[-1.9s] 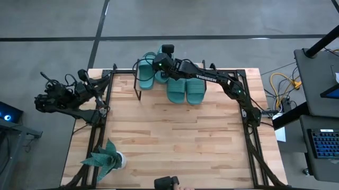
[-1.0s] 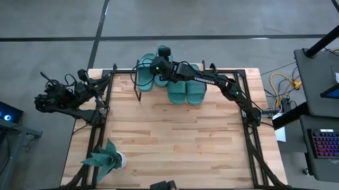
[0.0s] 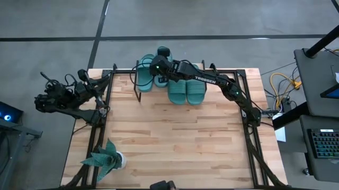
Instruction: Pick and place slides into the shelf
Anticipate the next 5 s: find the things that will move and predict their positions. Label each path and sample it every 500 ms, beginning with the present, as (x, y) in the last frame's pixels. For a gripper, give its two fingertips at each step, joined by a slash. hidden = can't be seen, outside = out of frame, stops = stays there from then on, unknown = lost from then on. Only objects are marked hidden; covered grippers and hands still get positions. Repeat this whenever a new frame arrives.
robot's right gripper: (158, 63)/(158, 61) (158, 63)/(158, 61) (158, 64)/(158, 61) (153, 68)/(153, 66) (159, 71)/(159, 69) (163, 48)/(163, 46) (163, 51)/(164, 49) (164, 52)/(164, 51) (164, 54)/(165, 52) (165, 57)/(165, 55) (166, 59)/(167, 58)

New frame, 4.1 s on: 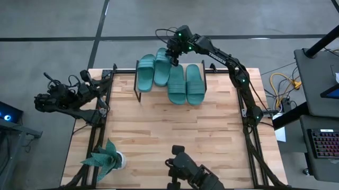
robot's left gripper: (117, 81)/(117, 82) (117, 81)/(117, 82) (117, 81)/(117, 82) (117, 81)/(117, 82) (117, 81)/(117, 82) (117, 81)/(117, 82) (119, 82)/(120, 83) (121, 83)/(122, 84) (122, 83)/(122, 84) (129, 103)/(129, 104) (131, 105)/(131, 106)
robot's right gripper: (165, 55)/(165, 53) (165, 58)/(165, 56) (166, 59)/(166, 57) (163, 54)/(164, 52) (167, 59)/(167, 58) (185, 76)/(185, 75) (199, 99)/(199, 99) (216, 105)/(216, 105) (217, 108)/(217, 107) stops

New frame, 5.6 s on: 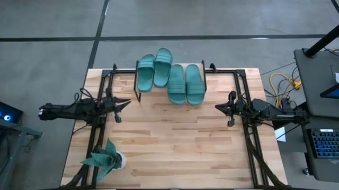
robot's left gripper: (131, 101)/(132, 102) (133, 107)/(133, 108) (134, 110)/(134, 110) stops

